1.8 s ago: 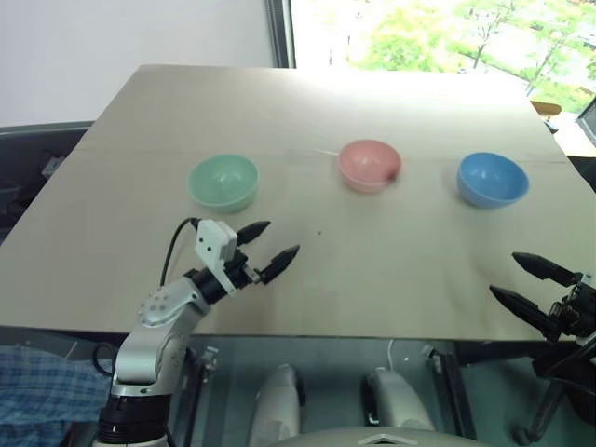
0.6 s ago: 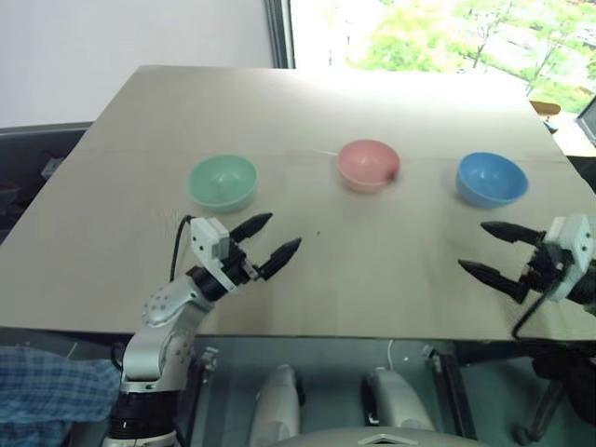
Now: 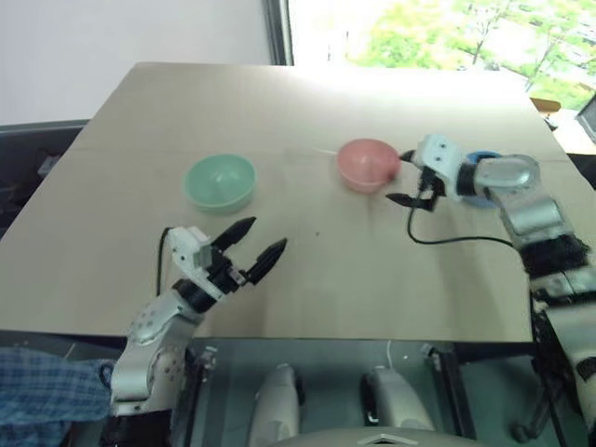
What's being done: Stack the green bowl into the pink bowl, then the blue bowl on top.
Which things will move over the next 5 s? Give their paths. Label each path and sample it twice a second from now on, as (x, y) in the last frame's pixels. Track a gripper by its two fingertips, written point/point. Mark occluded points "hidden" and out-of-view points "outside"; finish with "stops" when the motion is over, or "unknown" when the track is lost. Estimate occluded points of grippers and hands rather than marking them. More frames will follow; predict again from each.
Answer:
pink bowl: (369, 166) (369, 166) (369, 166) (366, 188) (362, 210) (353, 232) stops
left gripper: (256, 217)/(287, 238) (233, 233)/(271, 250) (235, 226)/(273, 246) (241, 217)/(278, 238) (247, 209)/(283, 230) (259, 197)/(294, 220) (270, 193)/(302, 217) (279, 180)/(308, 204) (264, 169)/(295, 191) (233, 175)/(265, 196) (216, 192)/(248, 217)
right gripper: (399, 156)/(386, 196) (374, 162)/(359, 190) (374, 177)/(363, 197) (372, 201)/(363, 219) (369, 224)/(362, 241) (353, 253)/(352, 269) (367, 223)/(365, 258) (415, 180)/(404, 225) (450, 162)/(433, 211) (460, 158)/(442, 210) (460, 161)/(441, 213)

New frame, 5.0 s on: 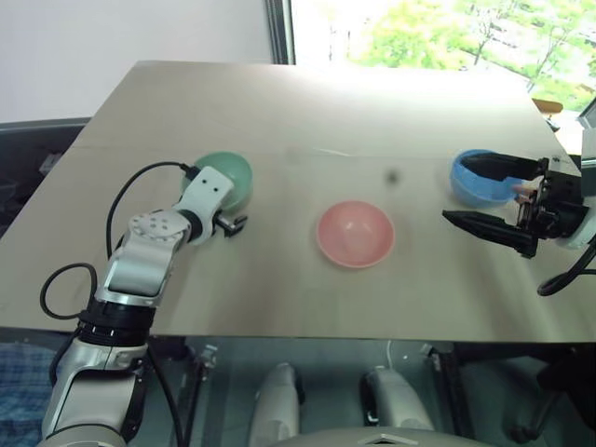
green bowl: (217, 181) (203, 180) (238, 160) (324, 164) (362, 199) (359, 225) (356, 231) stops
blue bowl: (485, 178) (477, 177) (473, 176) (473, 176) (473, 176) (473, 176) (473, 176) (472, 176) (473, 172) (472, 170) (429, 179)
left gripper: (216, 192)/(248, 217) (217, 191)/(237, 205) (251, 175)/(267, 186) (319, 185)/(334, 201) (356, 212)/(361, 234) (345, 175)/(354, 211) (314, 142)/(332, 179) (293, 152)/(310, 183) (289, 177)/(305, 209) (287, 185)/(304, 218) (264, 181)/(282, 211)
right gripper: (460, 161)/(441, 213) (459, 164)/(441, 216) (457, 165)/(439, 218) (456, 166)/(437, 219) (456, 170)/(437, 222) (457, 172)/(438, 223) (464, 165)/(443, 211) (470, 165)/(448, 202) (468, 178)/(452, 202) (465, 185)/(456, 197) (440, 195)/(422, 214)

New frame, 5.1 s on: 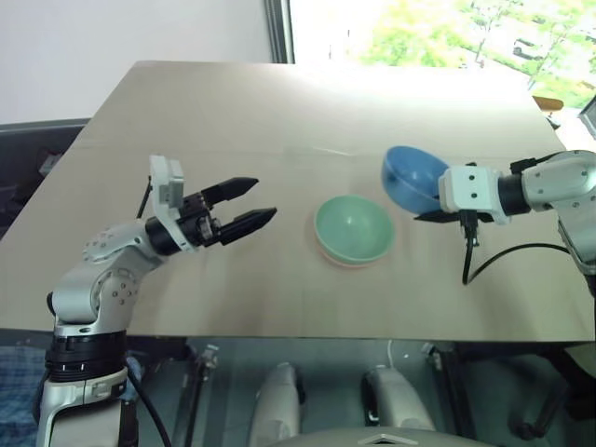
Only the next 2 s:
blue bowl: (418, 181) (368, 179) (363, 196) (359, 213) (356, 223)
left gripper: (259, 180)/(277, 210) (247, 188)/(264, 217) (248, 198)/(266, 226) (248, 208)/(269, 235) (250, 224)/(273, 250)
right gripper: (434, 197)/(413, 218) (387, 200)/(368, 223) (433, 215)/(413, 239) (479, 229)/(459, 256) (512, 245)/(493, 272)

